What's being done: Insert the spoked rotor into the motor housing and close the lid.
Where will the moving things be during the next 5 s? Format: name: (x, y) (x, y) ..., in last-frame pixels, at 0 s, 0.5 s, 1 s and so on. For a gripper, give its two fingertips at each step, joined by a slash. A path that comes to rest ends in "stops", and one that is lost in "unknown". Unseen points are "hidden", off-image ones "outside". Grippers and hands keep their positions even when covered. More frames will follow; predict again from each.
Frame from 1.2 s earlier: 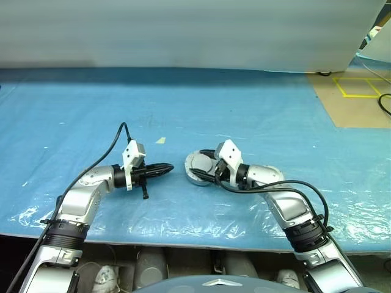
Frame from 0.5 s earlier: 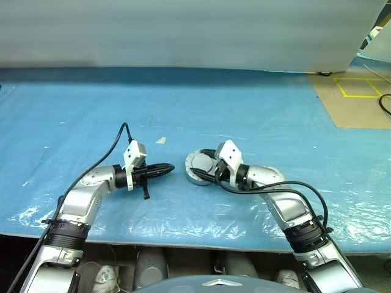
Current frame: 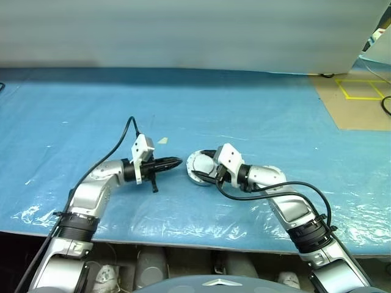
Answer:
round silver lid: (203, 165) (205, 165) (205, 166) (206, 167) (207, 167) (207, 167) (209, 156) (211, 142) (213, 128) (211, 123) (208, 121)
round motor housing: (203, 169) (205, 169) (205, 170) (206, 171) (206, 171) (206, 171) (208, 160) (210, 145) (213, 131) (211, 127) (208, 124)
left gripper: (181, 159)/(182, 161) (192, 161)/(193, 163) (193, 161)/(194, 163) (194, 161)/(195, 163) (194, 161)/(195, 163) (195, 162)/(195, 164) (192, 152)/(192, 154) (189, 141)/(188, 143) (185, 129)/(184, 131) (185, 126)/(184, 131) (181, 126)/(179, 135)
right gripper: (191, 171)/(200, 152) (192, 170)/(201, 152) (196, 167)/(208, 150) (201, 163)/(215, 147) (207, 162)/(219, 154) (209, 167)/(215, 168) (214, 153)/(217, 159) (220, 137)/(221, 145) (227, 121)/(225, 131) (226, 118)/(224, 128) (223, 116)/(221, 125)

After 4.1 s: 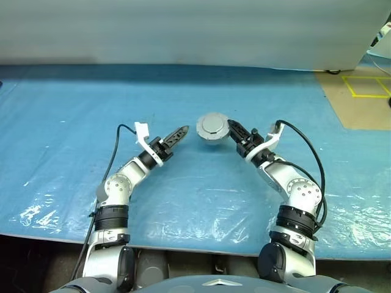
round silver lid: (214, 126) (211, 123) (207, 120) (204, 118) (203, 121) (196, 125) (194, 128) (195, 128) (149, 113) (122, 119) (114, 123)
round motor housing: (214, 129) (211, 127) (207, 124) (204, 122) (203, 125) (196, 128) (194, 129) (195, 130) (150, 115) (123, 121) (116, 125)
left gripper: (189, 126)/(188, 128) (184, 126)/(183, 132) (180, 126)/(178, 136) (178, 126)/(175, 139) (186, 123)/(185, 137) (197, 123)/(194, 140) (196, 124)/(192, 138) (195, 124)/(192, 139) (149, 108)/(150, 121) (122, 113)/(124, 125) (109, 117)/(115, 130)
right gripper: (228, 120)/(226, 129) (225, 117)/(223, 127) (223, 115)/(221, 125) (220, 114)/(218, 124) (218, 116)/(217, 126) (211, 119)/(211, 129) (210, 121)/(209, 131) (210, 115)/(210, 131) (216, 104)/(213, 117) (210, 107)/(209, 118) (206, 113)/(207, 121)

